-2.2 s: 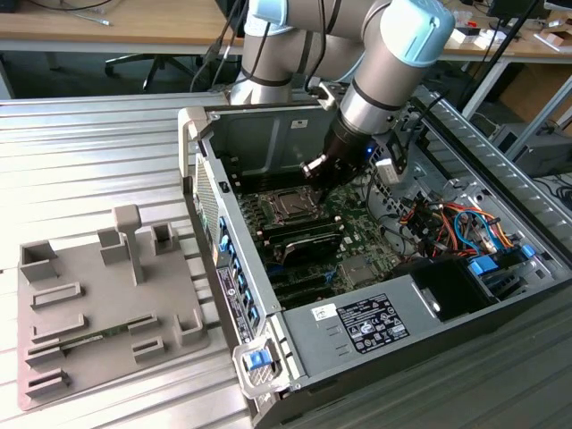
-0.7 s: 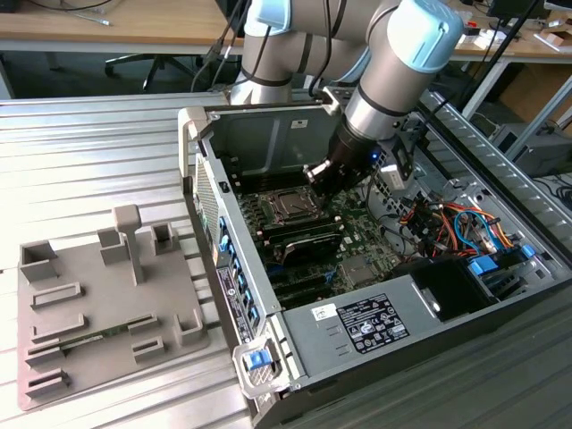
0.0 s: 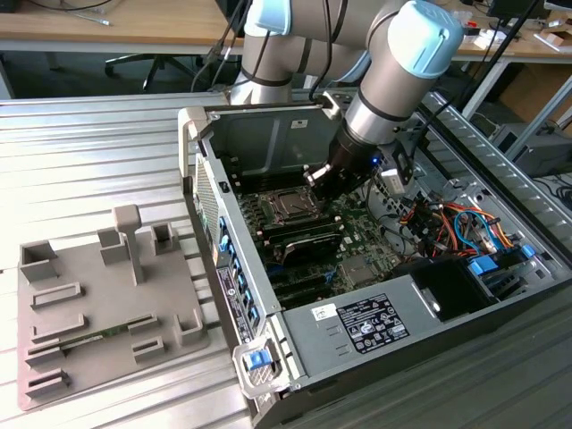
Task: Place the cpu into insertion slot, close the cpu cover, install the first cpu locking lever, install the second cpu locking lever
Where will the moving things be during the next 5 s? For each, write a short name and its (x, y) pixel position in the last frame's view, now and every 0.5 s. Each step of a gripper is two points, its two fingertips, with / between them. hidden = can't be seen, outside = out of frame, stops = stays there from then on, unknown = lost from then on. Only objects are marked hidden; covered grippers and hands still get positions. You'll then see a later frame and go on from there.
gripper: (324, 203)/(324, 203) (322, 204)/(322, 204) (320, 206)/(320, 206) (318, 207)/(318, 207) (317, 207)/(317, 207) (317, 208)/(317, 208) (316, 208)/(316, 208) (313, 209)/(313, 209) (310, 210)/(310, 210) (308, 211)/(307, 211) (304, 212)/(304, 212)

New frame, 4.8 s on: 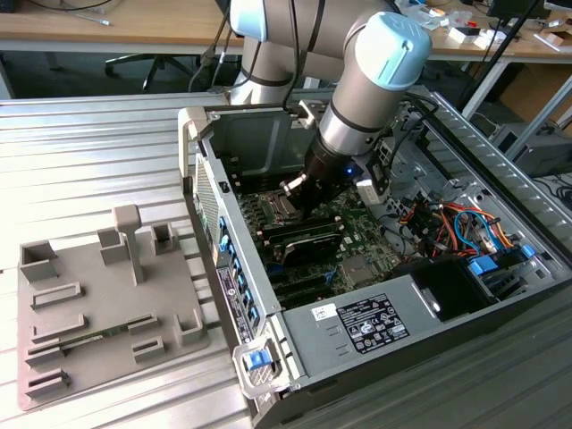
gripper: (305, 212)/(305, 212) (304, 212)/(304, 212) (304, 212)/(303, 212) (300, 213)/(299, 213) (295, 214)/(295, 214) (290, 215)/(290, 215) (285, 216)/(285, 216) (283, 215)/(283, 216) (279, 217)/(279, 217) stops

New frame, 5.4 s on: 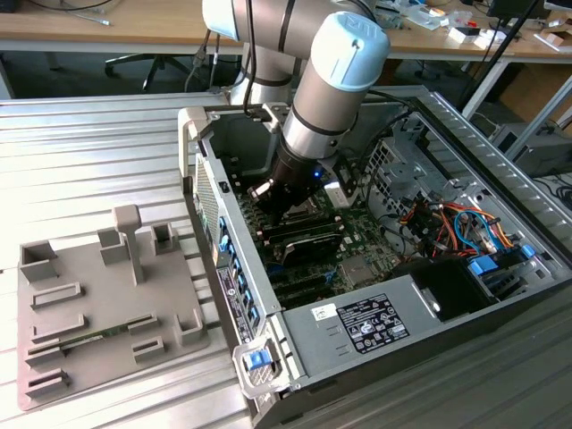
gripper: (277, 216)/(277, 217) (277, 216)/(277, 216) (277, 216)/(276, 217) (276, 217)/(276, 217) (277, 218)/(277, 219) (278, 217)/(278, 217) (281, 215)/(280, 215) (284, 211)/(284, 211) (285, 209)/(285, 209) (289, 206)/(288, 206) (294, 203)/(294, 203)

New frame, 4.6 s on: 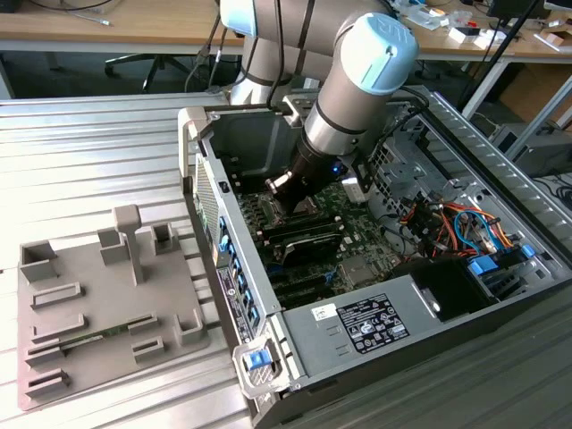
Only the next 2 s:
gripper: (290, 205)/(290, 205) (295, 202)/(295, 203) (301, 200)/(301, 200) (308, 196)/(307, 196) (309, 191)/(309, 191)

